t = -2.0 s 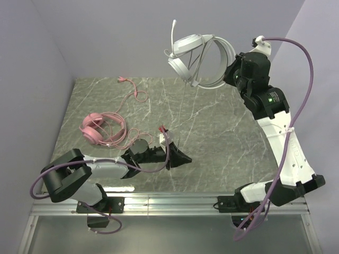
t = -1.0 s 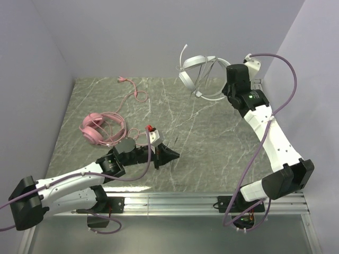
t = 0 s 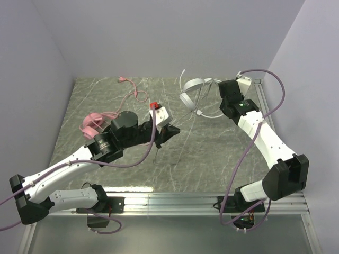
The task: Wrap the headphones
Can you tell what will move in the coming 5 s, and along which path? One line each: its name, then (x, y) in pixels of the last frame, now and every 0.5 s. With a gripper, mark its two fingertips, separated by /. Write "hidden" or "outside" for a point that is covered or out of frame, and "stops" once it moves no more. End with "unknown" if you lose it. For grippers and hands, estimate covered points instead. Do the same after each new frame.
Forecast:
white headphones: (202, 97) (199, 102) (193, 110) (190, 116) (194, 99) (199, 93) (201, 90) (212, 83) (224, 76) (225, 82) (225, 85)
left gripper: (180, 129)/(179, 132) (176, 115)/(176, 117) (185, 105)/(185, 108) (179, 105)/(178, 107) (177, 122)/(177, 125) (155, 116)/(156, 118) (149, 110)/(151, 112) (156, 125)/(157, 127) (165, 143)/(165, 146) (168, 148)/(168, 150) (173, 153)/(173, 155)
right gripper: (220, 107)/(222, 110) (216, 113)/(219, 115) (212, 119)/(215, 122) (210, 123)/(213, 125) (217, 108)/(219, 110) (222, 102)/(225, 104) (224, 100)/(227, 103) (231, 97)/(234, 99) (239, 94)/(242, 97) (239, 98)/(242, 101) (240, 100)/(243, 103)

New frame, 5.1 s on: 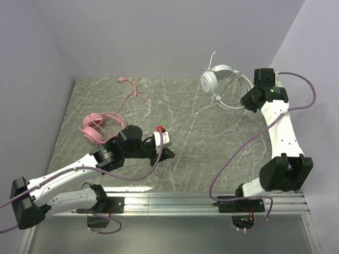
white headphones: (226, 86) (225, 93) (220, 99) (214, 104) (208, 108) (199, 112) (191, 117) (183, 122) (177, 128) stops
left gripper: (175, 154)/(174, 157) (179, 152)/(178, 155) (182, 143)/(182, 146) (186, 128)/(186, 130) (190, 113)/(190, 115) (195, 102)/(194, 104) (190, 94)/(190, 96) (179, 90)/(179, 92) (180, 92)/(179, 95) (183, 93)/(182, 96) (185, 96)/(184, 98)
right gripper: (240, 101)/(243, 104) (240, 106)/(243, 109) (236, 111)/(239, 113) (229, 114)/(232, 117) (223, 117)/(225, 120) (217, 121)/(219, 123) (210, 124)/(213, 127) (203, 128)/(205, 131) (197, 132)/(200, 135) (198, 133)/(200, 136) (201, 133)/(203, 136)

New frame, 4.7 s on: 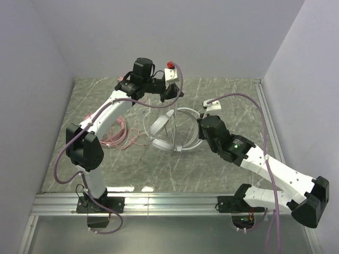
white headphones: (175, 130) (177, 132) (178, 132) (177, 128) (176, 123) (174, 115) (172, 107) (173, 96) (176, 89) (184, 81) (193, 75)
left gripper: (184, 94)/(183, 96) (184, 102)/(183, 104) (181, 106)/(180, 108) (180, 107)/(179, 109) (180, 109)/(179, 112) (180, 113)/(179, 116) (179, 118)/(178, 120) (180, 122)/(180, 126) (183, 128)/(183, 132) (186, 135)/(186, 139) (188, 142)/(188, 145)
right gripper: (199, 133)/(201, 136) (202, 134)/(204, 138) (204, 133)/(206, 136) (204, 128)/(206, 132) (203, 123)/(206, 126) (202, 115)/(205, 119) (201, 108)/(204, 111) (203, 100)/(206, 104) (206, 96)/(209, 99) (213, 92)/(216, 95) (220, 89)/(222, 92)

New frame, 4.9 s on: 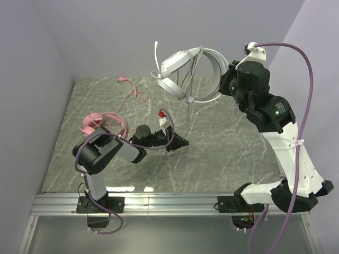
white headphones: (192, 75) (200, 77) (209, 82) (210, 95) (207, 105) (198, 117) (190, 127) (184, 136) (182, 141) (182, 144) (180, 146)
left gripper: (189, 142)/(189, 144) (188, 149)/(188, 152) (187, 158)/(187, 161) (183, 158)/(182, 160) (180, 146)/(179, 148) (184, 130)/(182, 132) (187, 127)/(186, 129) (183, 128)/(182, 130) (179, 128)/(178, 130) (176, 128)/(174, 130) (174, 127)/(172, 130)
right gripper: (219, 89)/(222, 92) (224, 91)/(226, 94) (228, 97)/(230, 99) (226, 107)/(229, 109) (222, 116)/(225, 118) (214, 125)/(216, 128) (206, 133)/(209, 136) (203, 140)/(205, 143) (202, 144)/(204, 147) (202, 147)/(204, 150) (200, 148)/(203, 151)

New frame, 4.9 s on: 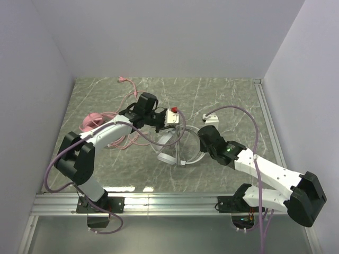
white headphones: (181, 146) (180, 147) (179, 149) (178, 149) (178, 148) (179, 147) (179, 143) (182, 139) (187, 135) (191, 131) (201, 123)
left gripper: (174, 128)/(172, 130) (176, 127)/(174, 129) (176, 129)/(174, 131) (175, 128)/(173, 131) (174, 128)/(171, 131) (173, 127)/(170, 131) (171, 124)/(167, 130) (169, 123)/(165, 130) (167, 122)/(165, 129) (163, 123)/(163, 130) (158, 122)/(163, 128)
right gripper: (200, 148)/(203, 151) (201, 149)/(204, 152) (201, 150)/(203, 153) (200, 149)/(203, 152) (201, 148)/(204, 151) (202, 146)/(204, 149) (202, 142)/(205, 145) (205, 140)/(207, 143) (210, 138)/(212, 141) (213, 136)/(216, 138) (222, 131)/(224, 133)

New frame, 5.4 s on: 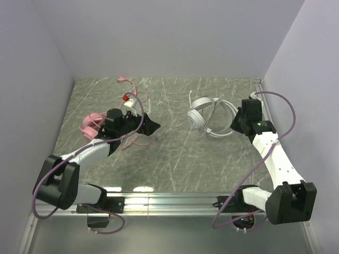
white headphones: (211, 116) (223, 113) (229, 113) (232, 114) (234, 114) (234, 115) (232, 112) stops
left gripper: (149, 116)/(160, 126) (131, 113)/(150, 123) (120, 118)/(142, 124) (116, 120)/(138, 124) (116, 120)/(139, 125) (117, 120)/(139, 125) (117, 121)/(139, 126) (117, 121)/(139, 126) (116, 121)/(138, 126) (113, 120)/(135, 125) (109, 121)/(131, 126)
right gripper: (230, 126)/(233, 129) (238, 123)/(241, 126) (241, 123)/(245, 126) (243, 124)/(247, 127) (245, 123)/(248, 127) (245, 123)/(248, 128) (244, 117)/(260, 134) (245, 115)/(261, 134) (248, 108)/(262, 128) (237, 112)/(254, 129) (222, 116)/(240, 132)

